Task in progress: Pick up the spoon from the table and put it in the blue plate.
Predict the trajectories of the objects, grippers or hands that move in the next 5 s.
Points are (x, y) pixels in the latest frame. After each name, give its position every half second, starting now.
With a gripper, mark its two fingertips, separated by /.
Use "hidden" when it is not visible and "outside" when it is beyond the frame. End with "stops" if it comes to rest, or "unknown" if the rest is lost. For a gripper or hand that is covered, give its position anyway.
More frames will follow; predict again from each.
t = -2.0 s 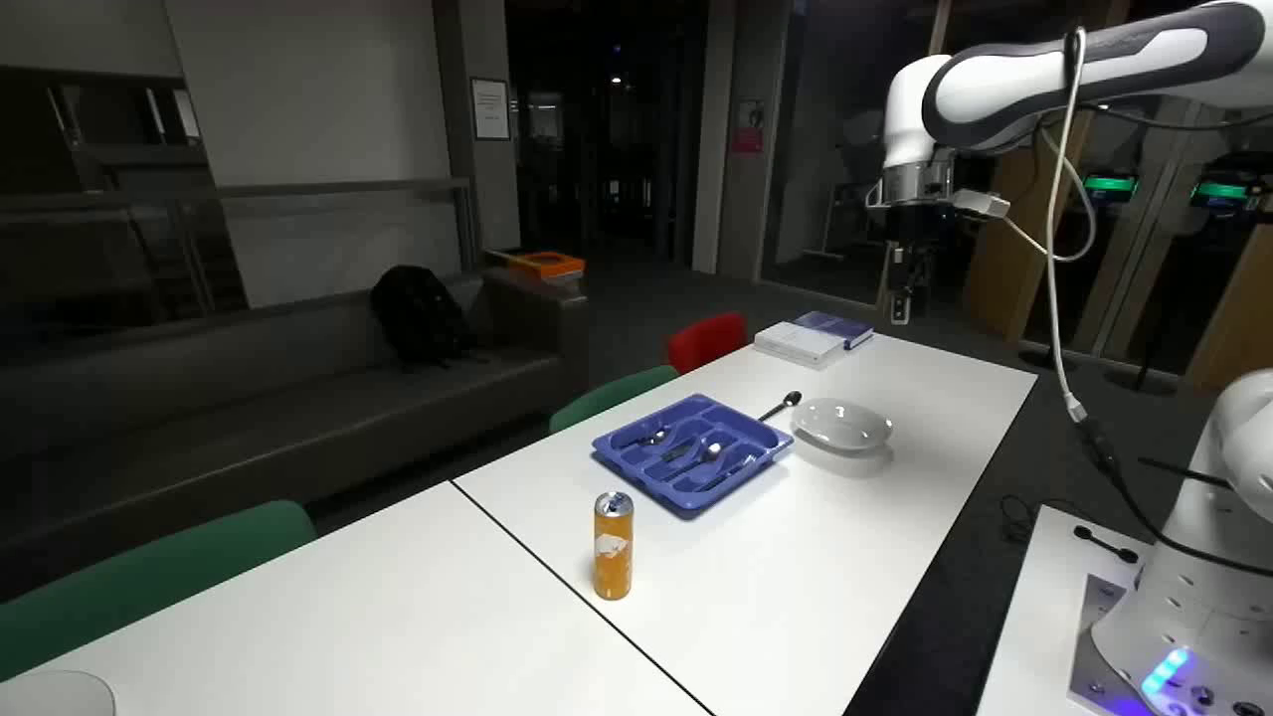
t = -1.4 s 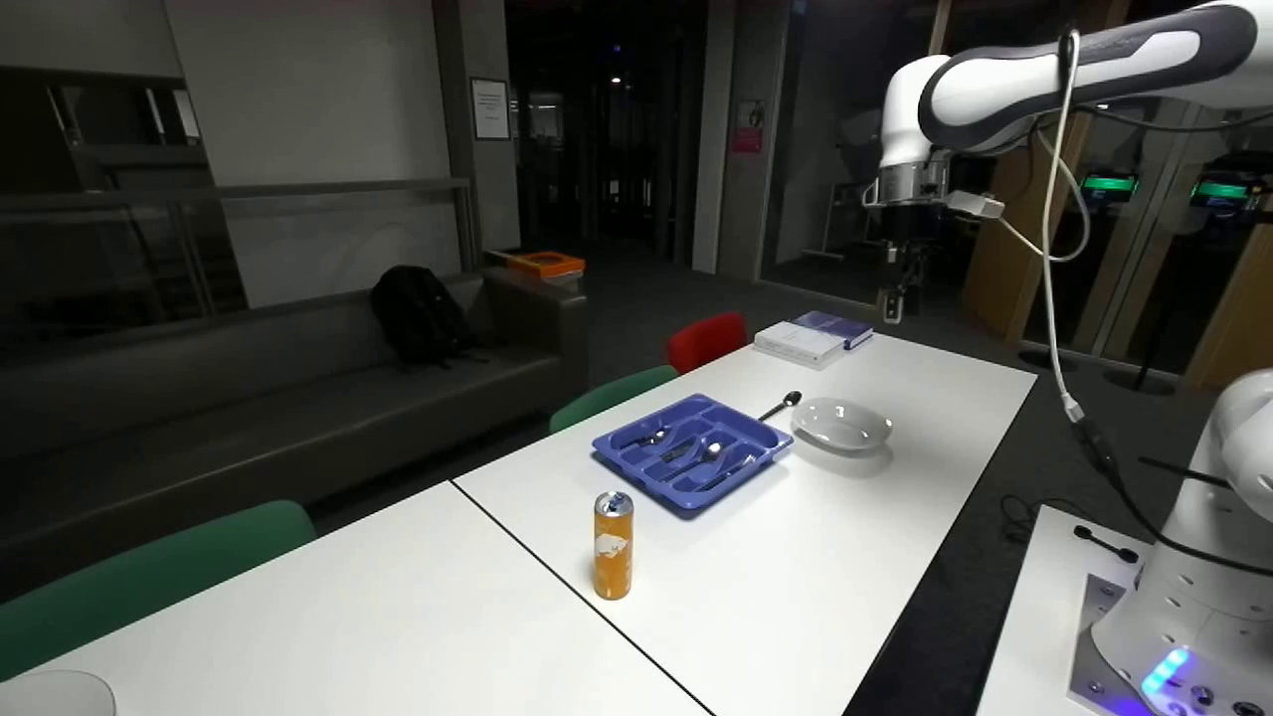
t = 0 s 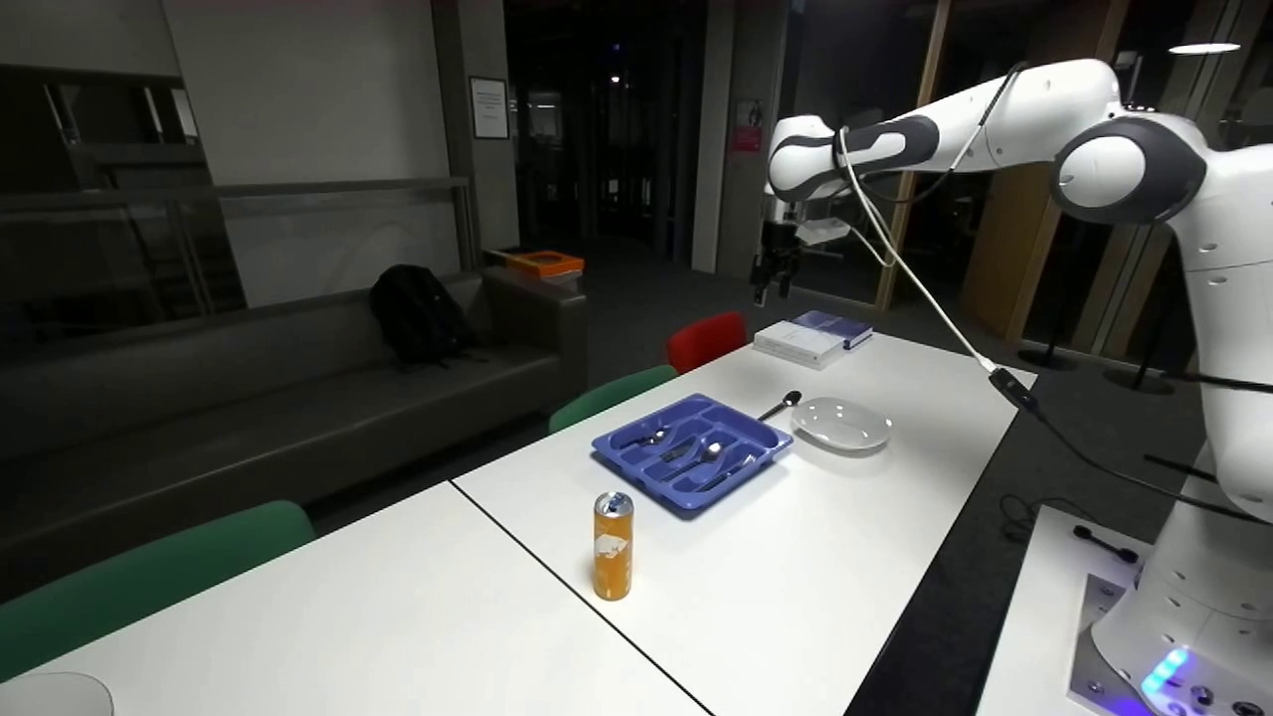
gripper: (784, 297)/(761, 306) (779, 307)/(753, 312) (811, 335)/(778, 334) (802, 334)/(765, 327) (799, 338)/(762, 330) (770, 351)/(739, 334) (771, 370)/(743, 352) (778, 378)/(750, 362) (773, 386)/(746, 369) stops

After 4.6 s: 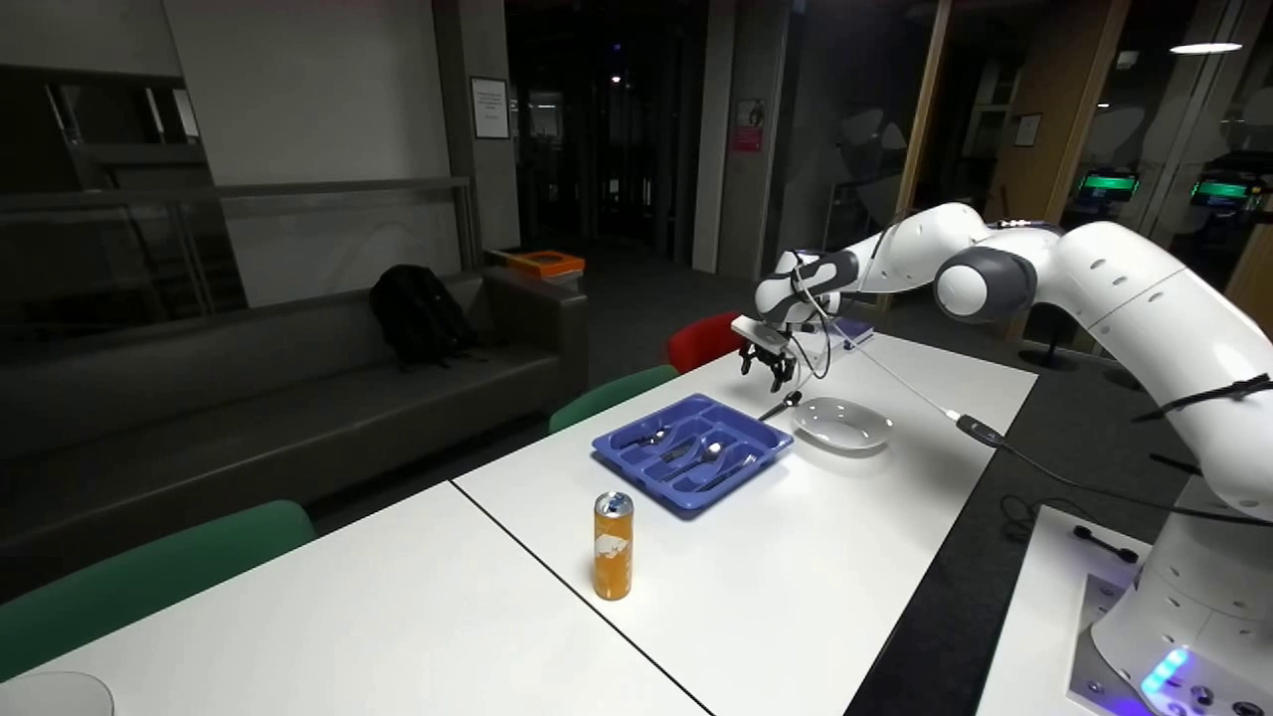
gripper: (773, 391)/(747, 374) (774, 397)/(749, 380) (778, 406)/(753, 389) (771, 409)/(757, 399) (772, 408)/(764, 403) (775, 414)/(765, 407) (776, 415)/(766, 409) (776, 415)/(768, 410) (776, 416)/(769, 412) (772, 414)/(769, 412) (778, 398)/(775, 396)

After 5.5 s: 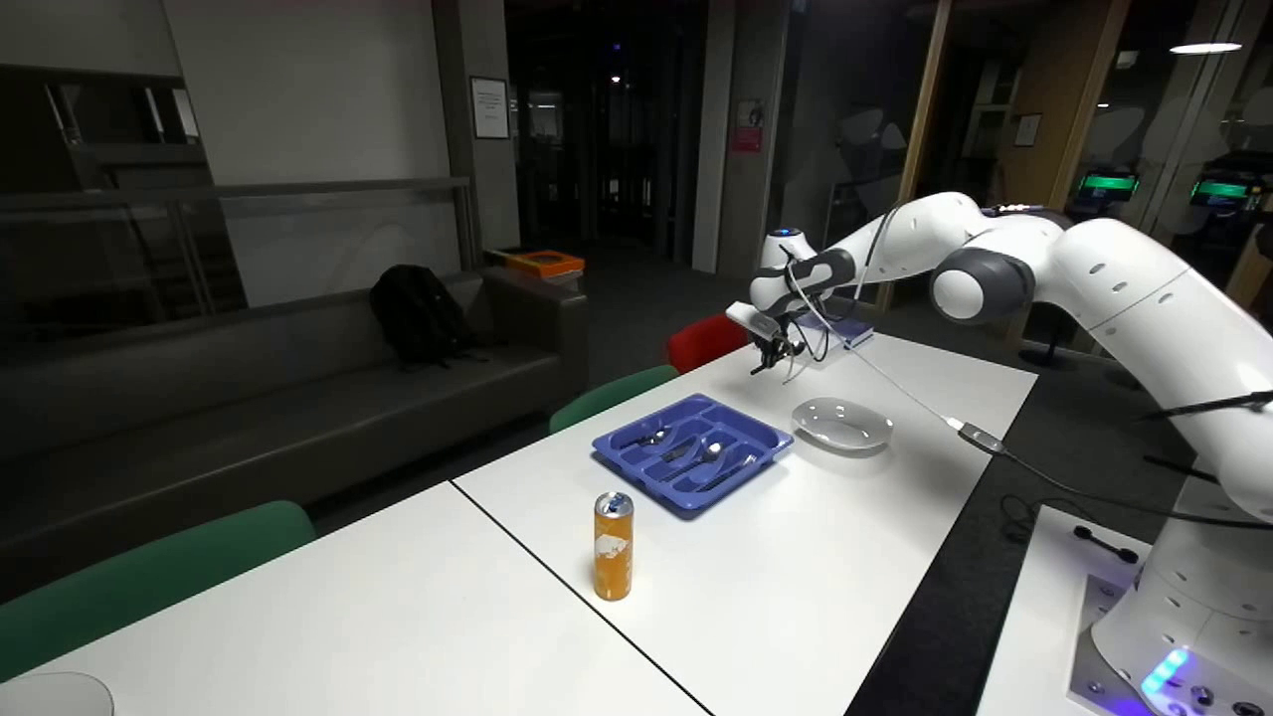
dark metal spoon: (776, 360) (766, 345) (767, 345) (769, 348) (770, 348) (760, 353) (743, 359) (729, 369) (725, 378) (718, 388) (701, 405)
gripper: (770, 366)/(767, 364) (757, 347)/(754, 345) (764, 352)/(760, 349) (764, 353)/(761, 350) (764, 353)/(761, 350) (757, 359)/(754, 356) (739, 362)/(735, 359) (723, 374)/(720, 371) (718, 385)/(714, 382) (718, 392)/(714, 389) (699, 411)/(695, 409)

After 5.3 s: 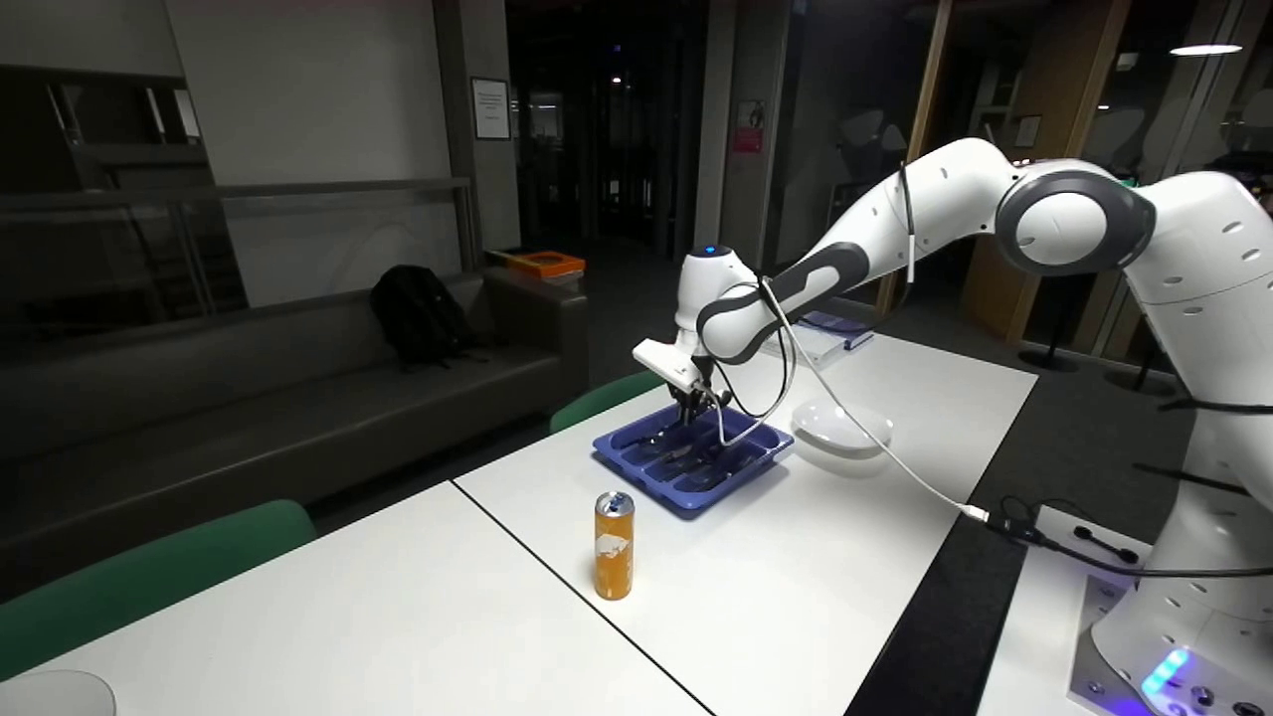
dark metal spoon: (692, 414) (687, 420) (682, 426) (681, 434) (679, 442) (674, 449) stops
gripper: (687, 422)/(683, 419) (680, 432)/(676, 429) (679, 437)/(675, 434) (680, 446)/(677, 443) (682, 453)/(678, 450) (682, 461)/(678, 459) (682, 468)/(678, 466) (691, 469)/(670, 458) (694, 456)/(664, 439) (711, 432)/(681, 412) (745, 419)/(719, 396)

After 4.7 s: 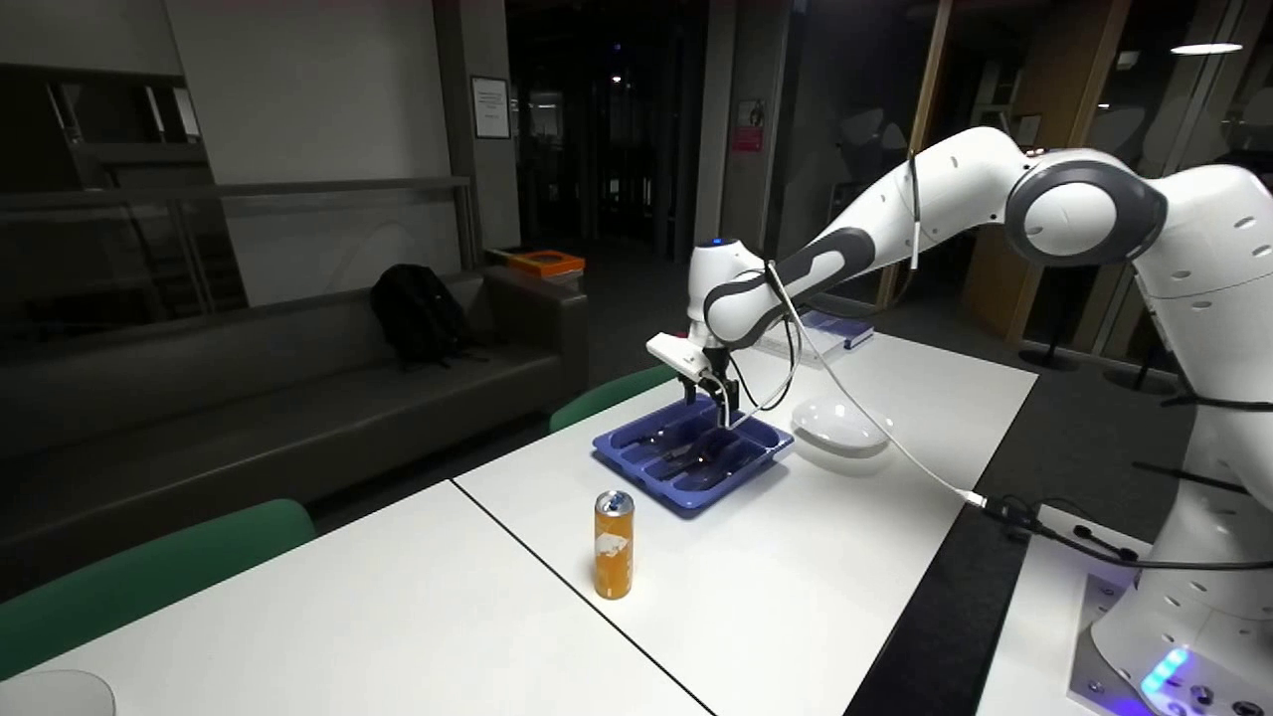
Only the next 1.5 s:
gripper: (720, 424)/(691, 404) (762, 423)/(737, 398) (821, 450)/(793, 425) (823, 451)/(794, 425)

